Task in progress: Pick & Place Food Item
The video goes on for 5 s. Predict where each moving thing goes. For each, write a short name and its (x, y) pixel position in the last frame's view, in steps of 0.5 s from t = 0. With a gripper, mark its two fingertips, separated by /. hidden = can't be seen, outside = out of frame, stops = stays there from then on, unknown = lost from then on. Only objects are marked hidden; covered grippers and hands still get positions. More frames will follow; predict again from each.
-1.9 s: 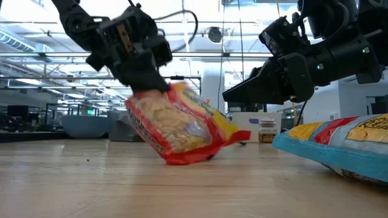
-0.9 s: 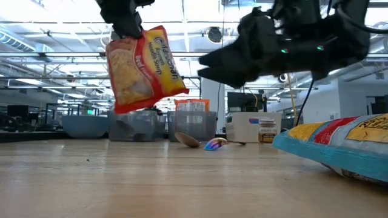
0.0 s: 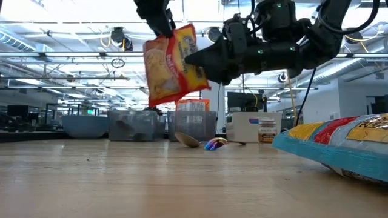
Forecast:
red and yellow ramen packet: (175, 65) (190, 64) (190, 65) (189, 66) (190, 61) (191, 51) (191, 50) (190, 49) (187, 50) (184, 51) (170, 38)
robot's left gripper: (171, 37)/(171, 37) (184, 36)/(184, 36) (185, 37)/(185, 37) (191, 38)/(190, 37) (191, 32)/(189, 25) (175, 27)/(171, 15) (188, 29)/(185, 17) (194, 35)/(191, 23) (192, 25)/(192, 24) (182, 27)/(182, 27) (171, 15)/(171, 15)
robot's right gripper: (185, 61)/(188, 71) (186, 62)/(188, 70) (186, 65)/(187, 69) (186, 66)/(188, 70) (186, 66)/(187, 69) (188, 53)/(189, 57) (189, 49)/(190, 54) (189, 48)/(189, 53) (189, 49)/(189, 53) (190, 54)/(193, 59) (191, 52)/(194, 57)

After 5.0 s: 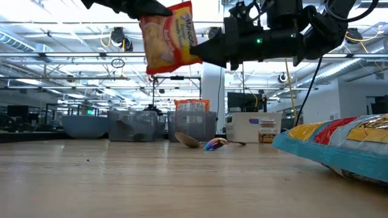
red and yellow ramen packet: (170, 38) (161, 33) (158, 32) (159, 38) (160, 35) (158, 30) (153, 38) (151, 44) (151, 51) (162, 59) (180, 69)
robot's left gripper: (171, 15)/(171, 15) (163, 10)/(163, 10) (160, 9)/(160, 9) (161, 15)/(161, 15) (164, 5)/(164, 5) (160, 6)/(160, 6) (157, 13)/(157, 13) (154, 22)/(154, 22) (153, 27)/(153, 27) (165, 49)/(165, 49) (184, 54)/(184, 54)
robot's right gripper: (191, 52)/(194, 57) (191, 53)/(194, 57) (191, 52)/(194, 57) (191, 52)/(194, 57) (191, 52)/(194, 57) (191, 52)/(194, 57) (191, 52)/(194, 57) (191, 52)/(194, 57) (190, 45)/(194, 51) (192, 30)/(195, 35) (207, 57)/(209, 60)

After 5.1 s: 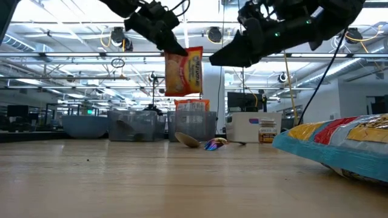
red and yellow ramen packet: (184, 71) (189, 84) (190, 91) (191, 94) (192, 104) (193, 112) (193, 114) (193, 118) (193, 122) stops
robot's left gripper: (187, 55)/(187, 55) (191, 66)/(191, 66) (194, 74)/(194, 74) (194, 76)/(194, 76) (196, 90)/(196, 90) (198, 95)/(198, 95) (198, 99)/(198, 99) (197, 101)/(197, 101) (197, 100)/(197, 99) (203, 71)/(203, 67) (186, 20)/(184, 12)
robot's right gripper: (209, 60)/(211, 63) (238, 67)/(239, 73) (240, 66)/(241, 72) (240, 66)/(241, 72) (240, 66)/(241, 72) (240, 66)/(241, 73) (240, 67)/(241, 73) (240, 68)/(241, 75) (240, 69)/(241, 75) (240, 69)/(241, 75) (240, 62)/(241, 68)

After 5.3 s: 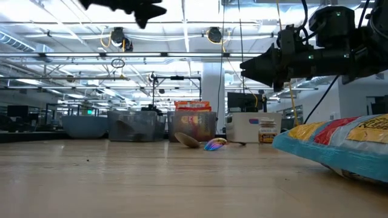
iridescent spoon: (221, 144) (221, 144) (221, 144) (221, 144) (221, 144) (221, 144) (221, 144) (220, 144) (217, 142) (213, 136) (209, 108)
robot's left gripper: (166, 11)/(162, 1) (130, 9)/outside (127, 20)/(117, 3) (131, 42)/(125, 26) (128, 73)/(125, 60) (131, 70)/(127, 57) stops
robot's right gripper: (240, 66)/(241, 73) (240, 60)/(241, 69) (230, 61)/(230, 69) (233, 97)/(231, 98) (239, 141)/(234, 129) (234, 143)/(226, 130) (237, 147)/(227, 136) (225, 156)/(217, 144) (222, 154)/(222, 153) (208, 142)/(208, 142) (203, 132)/(203, 132)

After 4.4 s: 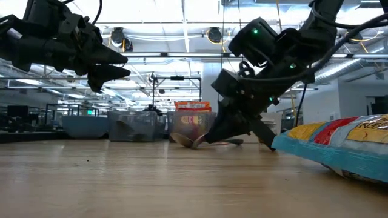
iridescent spoon: (214, 142) (210, 114) (206, 85) (202, 60) (195, 46) (191, 38) (191, 38) (190, 42) stops
robot's left gripper: (131, 72)/(128, 59) (131, 71)/(128, 59) (131, 71)/(128, 60) (132, 66)/(128, 56) (142, 47)/(139, 38) (163, 41)/(160, 33) (169, 32)/(166, 24) (185, 21)/(182, 12) (187, 19)/(184, 11) (186, 18)/(185, 13) (186, 17)/(186, 16)
robot's right gripper: (211, 145)/(211, 145) (204, 137)/(204, 137) (199, 92)/(199, 92) (193, 52)/(193, 52) (187, 39)/(187, 39) (185, 29)/(185, 29) (185, 30)/(185, 30) (184, 33)/(184, 33) stops

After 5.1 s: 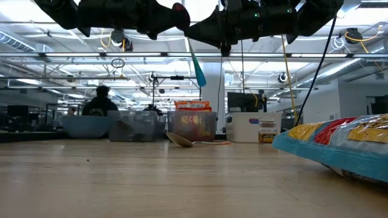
iridescent spoon: (189, 42) (187, 45) (178, 56) (158, 66) (151, 80) (147, 96) (145, 105) (156, 82) (174, 51) (186, 31) (188, 28)
robot's left gripper: (186, 17)/(186, 16) (185, 22)/(185, 22) (181, 32)/(181, 32) (160, 42)/(160, 42) (151, 55)/(152, 55) (151, 84)/(151, 84) (152, 97)/(152, 98) (164, 59)/(164, 59) (177, 18)/(177, 18) (186, 9)/(186, 9) (187, 5)/(187, 5)
robot's right gripper: (185, 34)/(185, 34) (185, 32)/(185, 34) (184, 26)/(186, 35) (184, 28)/(187, 40) (187, 40)/(189, 50) (187, 43)/(189, 52) (192, 59)/(196, 65) (195, 60)/(199, 66) (193, 40)/(197, 49) (188, 38)/(191, 48) (189, 39)/(191, 46)

